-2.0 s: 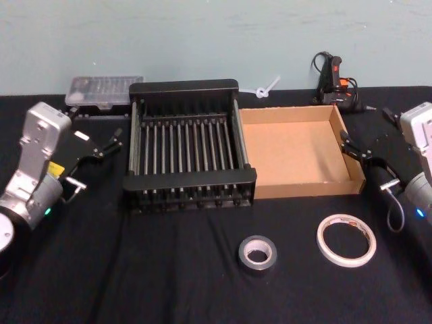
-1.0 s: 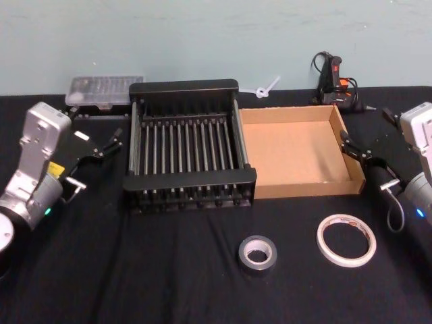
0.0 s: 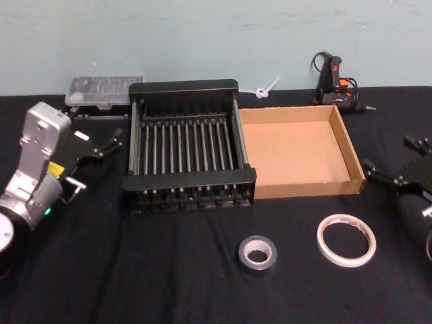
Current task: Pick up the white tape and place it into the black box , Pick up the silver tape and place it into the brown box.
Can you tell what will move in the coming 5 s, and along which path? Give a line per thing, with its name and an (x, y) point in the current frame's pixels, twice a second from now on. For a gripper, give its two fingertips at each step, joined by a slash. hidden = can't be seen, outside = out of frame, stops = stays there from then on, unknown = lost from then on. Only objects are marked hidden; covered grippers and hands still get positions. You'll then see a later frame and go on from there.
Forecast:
white tape roll: (346, 240) (346, 240) (346, 240) (346, 240) (346, 240) (346, 240) (346, 240) (346, 239) (344, 233) (340, 219) (330, 178)
robot's right gripper: (365, 159)/(403, 139) (358, 196)/(393, 174) (348, 217)/(380, 196) (342, 224)/(374, 204) (341, 225)/(372, 205) (341, 226)/(372, 206) (344, 223)/(368, 208) (352, 218)/(362, 212) (357, 217)/(360, 215) (355, 205)/(358, 203) (345, 159)/(349, 157)

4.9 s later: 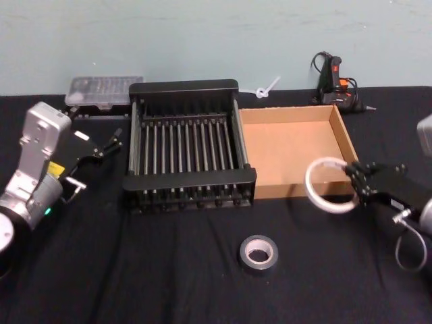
white tape roll: (333, 185) (314, 149) (276, 128) (240, 117) (224, 114) (217, 141) (212, 151) (209, 154) stops
robot's right gripper: (348, 169)/(352, 167) (328, 130)/(332, 128) (289, 106)/(293, 104) (252, 97)/(256, 94) (235, 94)/(238, 91) (234, 95)/(239, 90) (225, 100)/(245, 84) (221, 105)/(251, 81) (239, 108)/(270, 83) (268, 143)/(296, 113) (263, 198)/(287, 165)

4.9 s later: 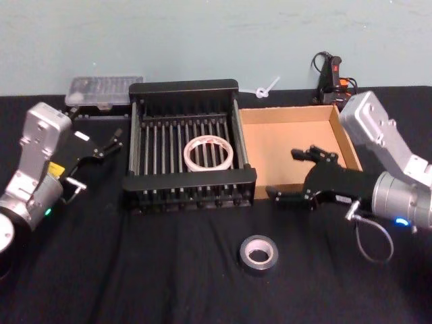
silver tape roll: (259, 254) (259, 254) (259, 254) (259, 254) (259, 254) (260, 253) (263, 251) (266, 247) (268, 237) (277, 203) (293, 158)
robot's right gripper: (266, 189)/(290, 156) (259, 225)/(282, 192) (260, 241)/(281, 208) (258, 244)/(279, 213) (256, 248)/(277, 217) (256, 249)/(277, 217) (259, 244)/(273, 221) (265, 236)/(270, 229) (266, 233)/(270, 228) (277, 186)/(282, 182) (298, 139)/(303, 135)

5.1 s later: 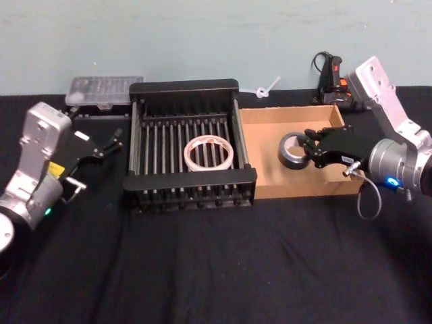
silver tape roll: (296, 151) (298, 150) (300, 163) stops
robot's right gripper: (300, 138)/(305, 134) (303, 136)/(308, 133) (298, 138)/(310, 130) (290, 143)/(316, 126) (288, 145)/(319, 124) (310, 120)/(346, 99) (337, 124)/(377, 104) (339, 131)/(378, 111) stops

